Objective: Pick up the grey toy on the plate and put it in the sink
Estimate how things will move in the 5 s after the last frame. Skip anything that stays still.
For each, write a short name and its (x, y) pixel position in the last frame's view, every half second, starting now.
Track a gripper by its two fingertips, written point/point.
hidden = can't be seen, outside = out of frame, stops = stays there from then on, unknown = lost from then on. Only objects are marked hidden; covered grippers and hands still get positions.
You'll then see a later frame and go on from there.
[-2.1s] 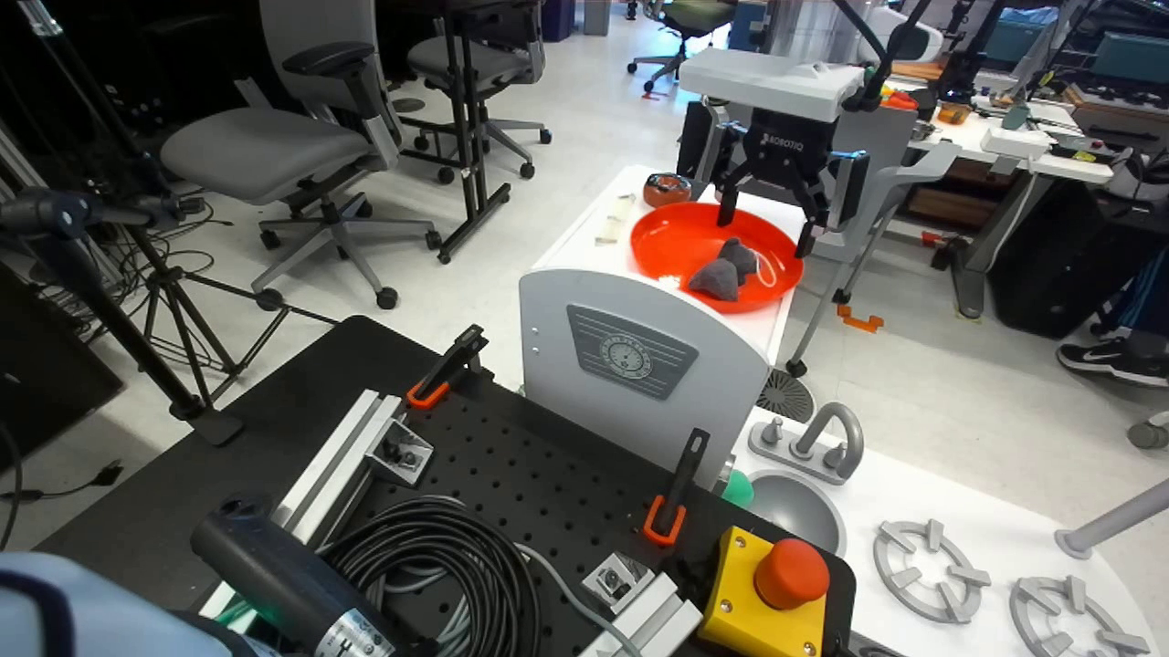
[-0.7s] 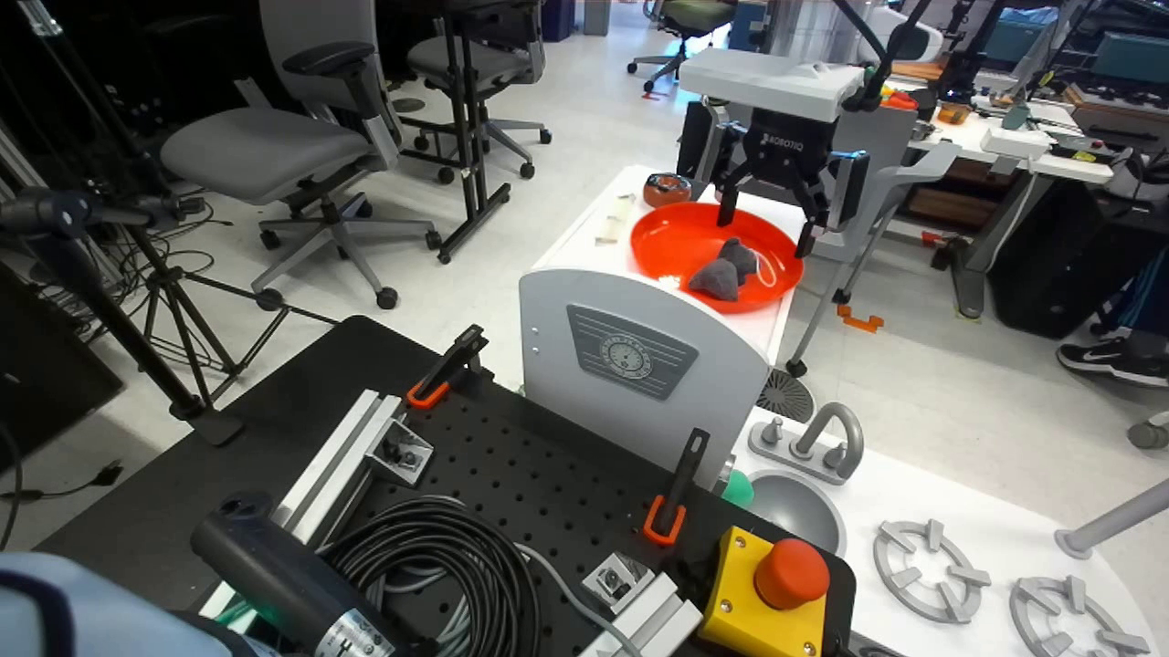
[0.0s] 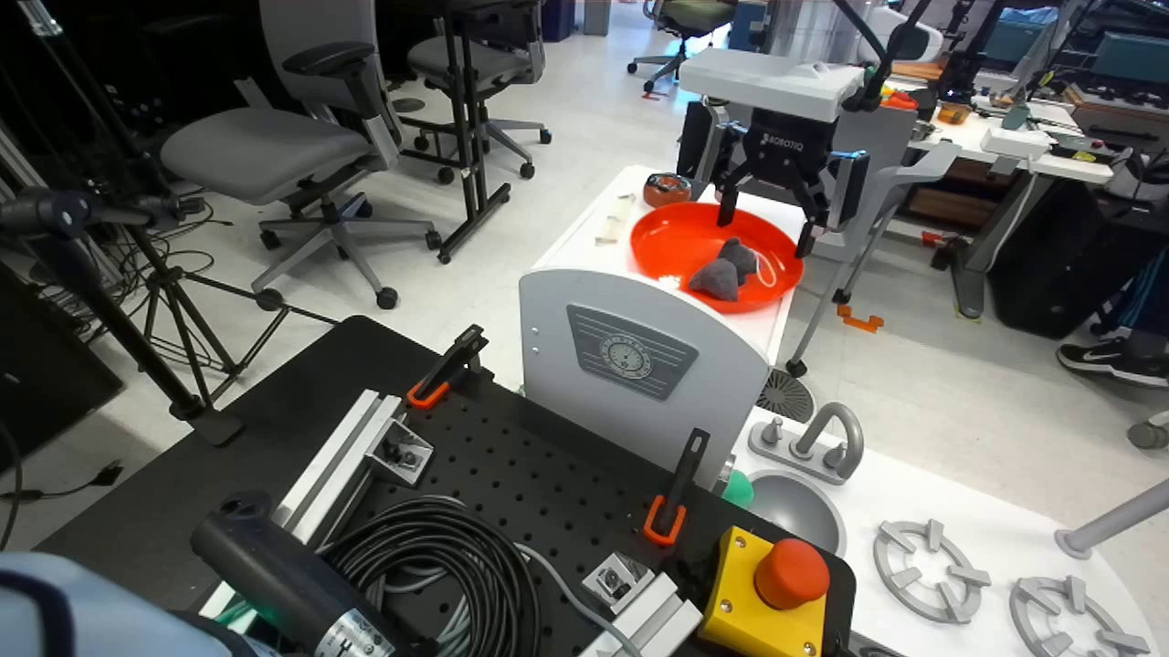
gripper: (798, 255)/(727, 228) (798, 255)/(727, 228) (797, 256)/(727, 228) (797, 256)/(727, 228) (796, 257)/(727, 229) (791, 257)/(720, 229) (789, 253)/(717, 223) (782, 253)/(709, 221) (773, 264)/(700, 229) stops

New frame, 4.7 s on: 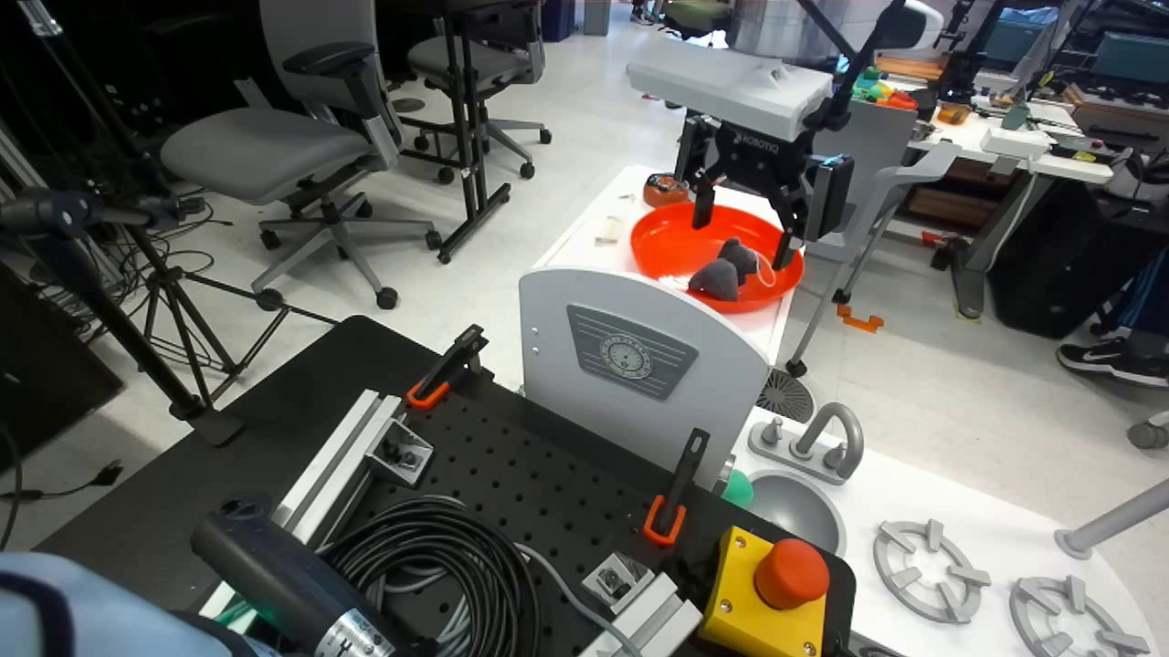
gripper: (777, 265)/(703, 229) (778, 269)/(704, 233) (772, 281)/(699, 245) (756, 283)/(708, 259) (734, 276)/(727, 272) (733, 274)/(729, 272) (733, 273)/(730, 272) (736, 267)/(732, 265) (737, 262)/(734, 260) (735, 254)/(732, 253) (735, 247)/(731, 245)

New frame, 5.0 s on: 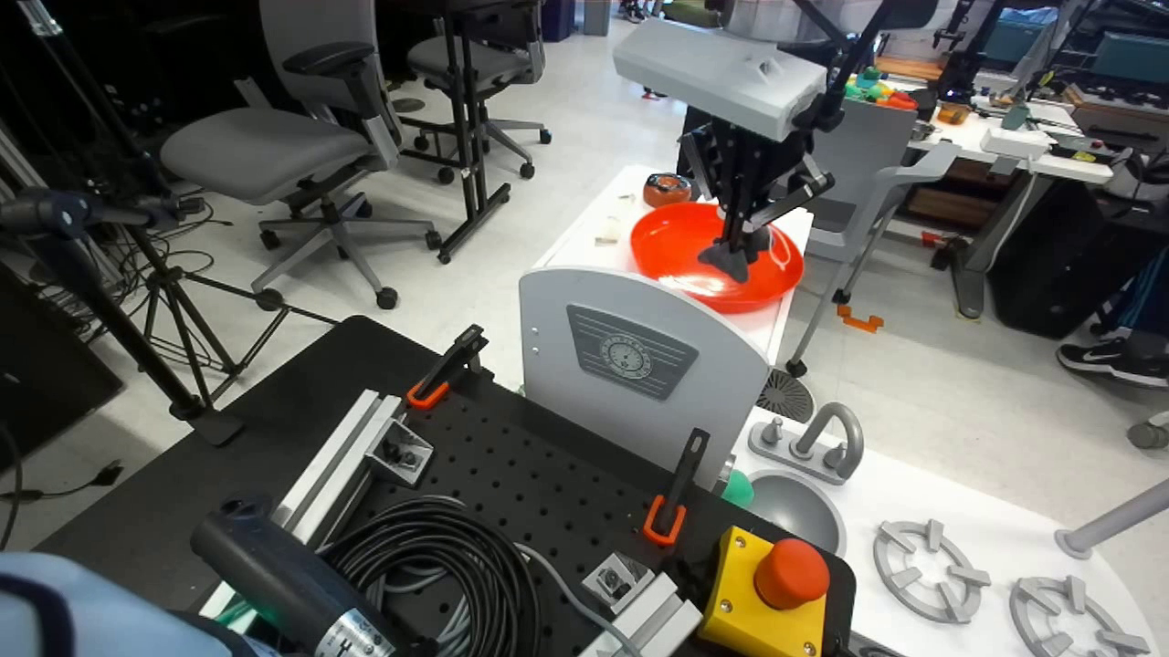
grey plush toy: (734, 252) (731, 252) (742, 252) (760, 254) (779, 247) (804, 251) (835, 261) (864, 275) (885, 296) (900, 310) (915, 320)
gripper: (735, 247)/(731, 245) (732, 247)/(729, 245) (742, 250)/(739, 247) (761, 249)/(758, 247) (779, 242)/(776, 239) (799, 247)/(796, 244) (835, 254)/(832, 251) (862, 268)/(860, 264) (886, 291)/(884, 288) (897, 303)/(895, 300) (914, 314)/(912, 311)

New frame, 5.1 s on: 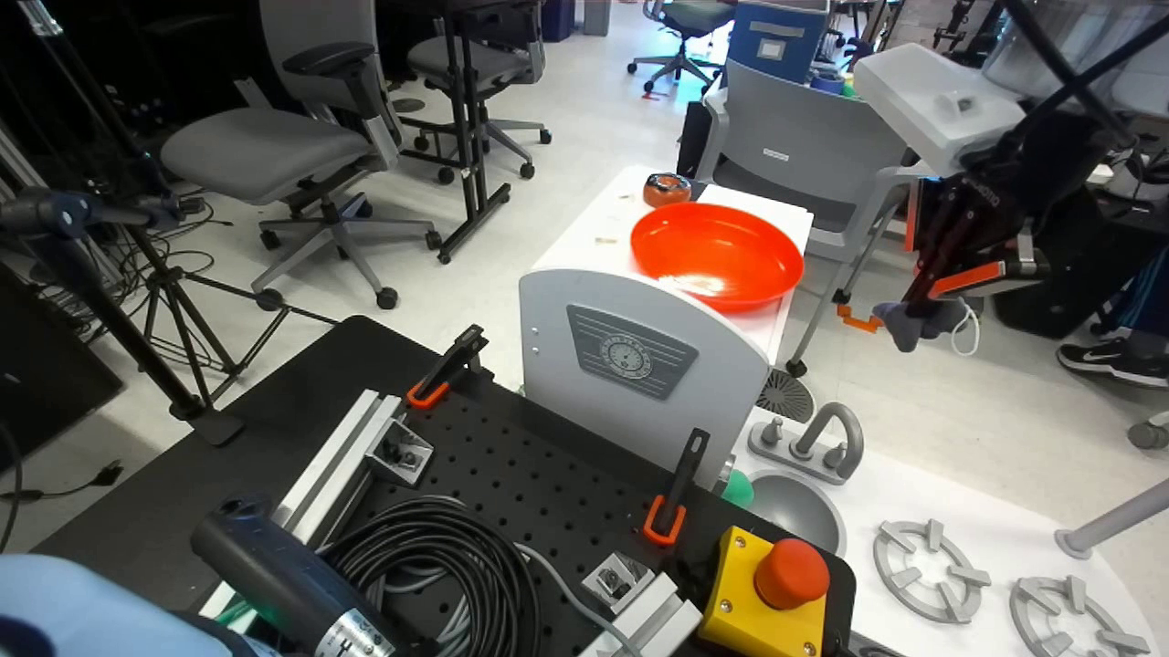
grey plush toy: (917, 321) (903, 320) (915, 328) (915, 337) (917, 342) (917, 343) (920, 340) (924, 342) (929, 344) (927, 322) (899, 303)
gripper: (915, 315)/(913, 311) (902, 314)/(900, 311) (912, 322)/(910, 319) (914, 330)/(912, 328) (912, 338)/(911, 336) (913, 339)/(911, 337) (916, 335)/(914, 333) (924, 336)/(922, 333) (925, 343)/(923, 341) (929, 317)/(927, 315) (894, 297)/(892, 294)

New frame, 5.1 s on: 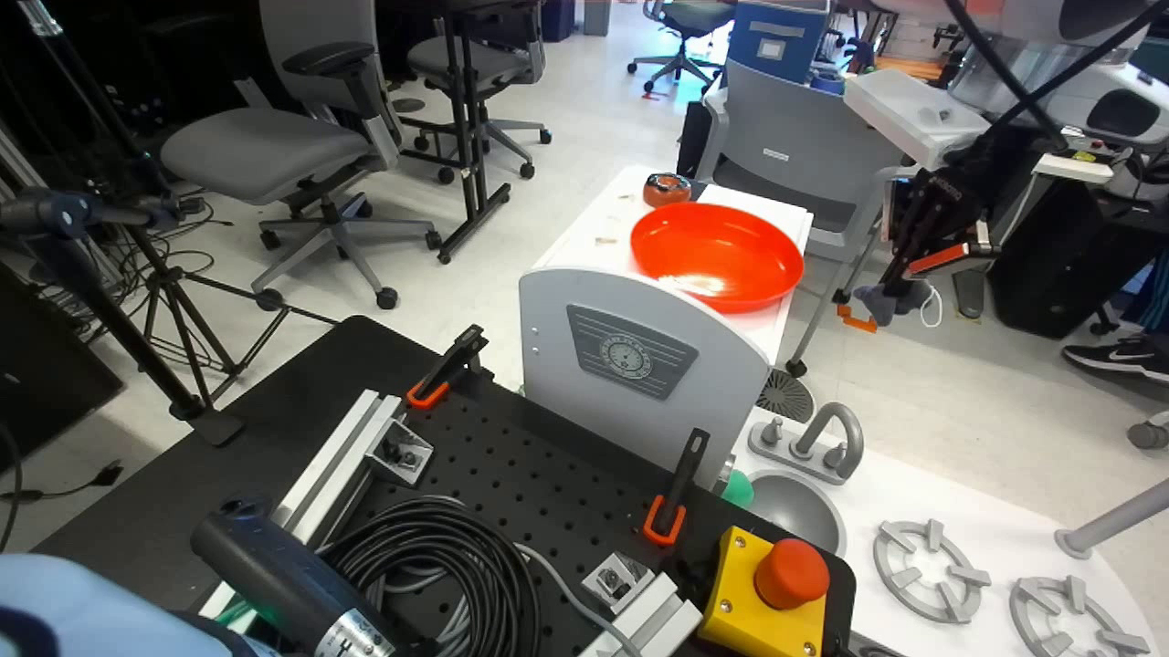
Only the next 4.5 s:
grey plush toy: (889, 299) (899, 311) (908, 324) (911, 339) (919, 345) (921, 347) (900, 369) (778, 502) stops
gripper: (890, 295)/(887, 293) (902, 304)/(900, 301) (907, 319)/(905, 317) (910, 336)/(908, 333) (918, 342)/(916, 339) (918, 342)/(916, 339) (919, 341)/(916, 338) (933, 356)/(908, 319) (949, 361)/(906, 301) (948, 360)/(904, 300)

